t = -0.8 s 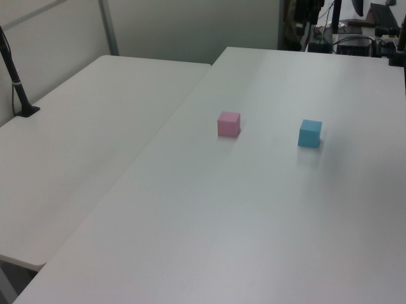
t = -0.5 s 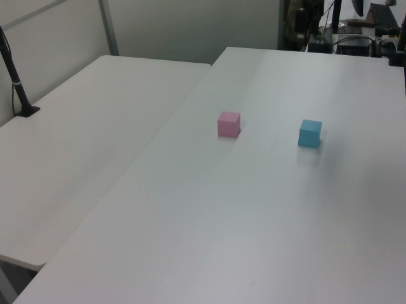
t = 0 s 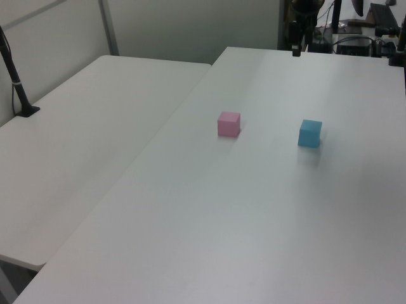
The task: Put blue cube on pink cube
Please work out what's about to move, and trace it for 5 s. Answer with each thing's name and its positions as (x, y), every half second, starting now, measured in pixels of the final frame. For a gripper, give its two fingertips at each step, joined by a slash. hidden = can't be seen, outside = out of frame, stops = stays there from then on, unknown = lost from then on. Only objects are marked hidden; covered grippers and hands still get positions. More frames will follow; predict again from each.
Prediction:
blue cube: (310, 134) (310, 134) (310, 134) (310, 134) (310, 134) (310, 134) (310, 134) (309, 134) (310, 106) (313, 86) (314, 75)
gripper: (308, 45)/(297, 57) (308, 44)/(296, 55) (301, 53)/(290, 64) (303, 80)/(295, 92) (311, 104)/(304, 117) (313, 117)/(306, 131) (312, 124)/(306, 138) (312, 131)/(309, 141) (313, 103)/(310, 112) (316, 82)/(313, 90) (320, 63)/(317, 71)

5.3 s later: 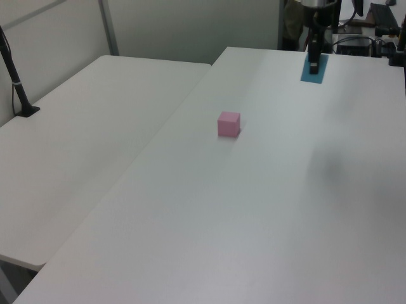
blue cube: (315, 68) (270, 85) (238, 96) (230, 102) (227, 111) (229, 109) (234, 105) (234, 105) (231, 108) stops
gripper: (315, 66)/(313, 74) (270, 85)/(264, 94) (243, 89)/(234, 97) (235, 101)/(226, 109) (232, 107)/(223, 115) (234, 104)/(224, 112) (239, 100)/(230, 108) (239, 101)/(230, 110) (241, 100)/(228, 112) (245, 95)/(232, 107) (280, 52)/(266, 63)

